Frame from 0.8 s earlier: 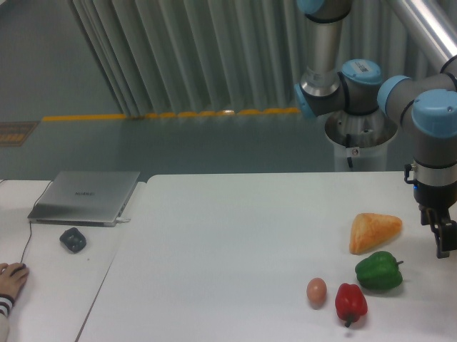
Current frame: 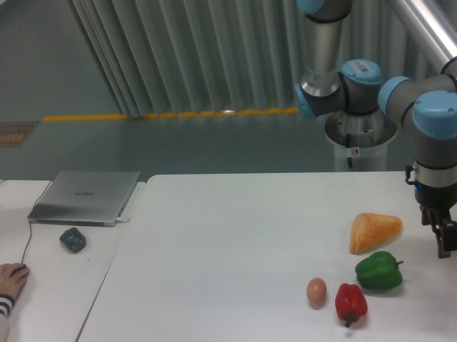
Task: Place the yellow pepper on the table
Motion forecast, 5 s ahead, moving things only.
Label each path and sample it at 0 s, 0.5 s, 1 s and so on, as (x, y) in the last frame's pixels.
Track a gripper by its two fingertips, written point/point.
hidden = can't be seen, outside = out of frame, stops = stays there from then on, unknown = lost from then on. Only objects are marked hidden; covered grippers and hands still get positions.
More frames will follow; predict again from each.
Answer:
gripper: (443, 252)/(427, 223) (454, 250)/(435, 221) (453, 248)/(434, 219) outside/(449, 221) outside/(450, 220) outside outside outside outside outside outside

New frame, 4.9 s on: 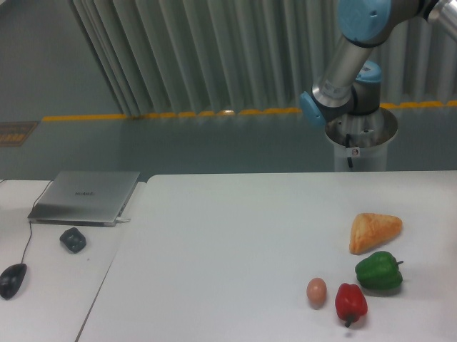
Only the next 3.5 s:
yellow bell pepper: hidden hidden hidden (441, 256) (414, 279) (406, 300) (408, 310) (405, 309)
gripper: outside outside outside (456, 252)/(448, 242) (420, 277)/(409, 268) (415, 301)/(402, 288) (435, 299)/(404, 269) (444, 293)/(415, 263)

